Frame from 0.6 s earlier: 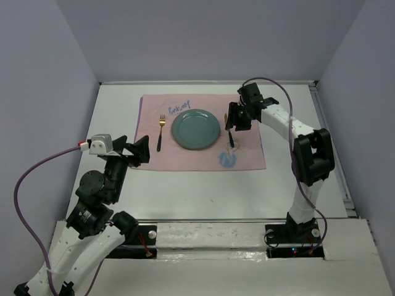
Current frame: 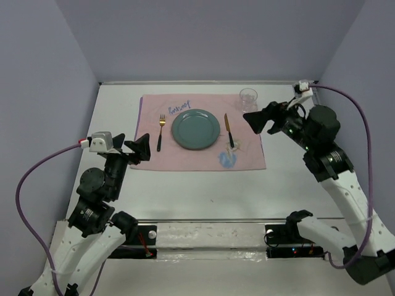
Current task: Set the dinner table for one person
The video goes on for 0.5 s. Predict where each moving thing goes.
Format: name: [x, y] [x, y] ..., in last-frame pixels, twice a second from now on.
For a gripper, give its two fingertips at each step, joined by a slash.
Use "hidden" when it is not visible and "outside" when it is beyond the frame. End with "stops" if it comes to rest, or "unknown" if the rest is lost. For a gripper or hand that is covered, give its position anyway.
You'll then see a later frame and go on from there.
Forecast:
robot's right gripper: [244, 113]/[261, 109] [274, 120]/[295, 116]

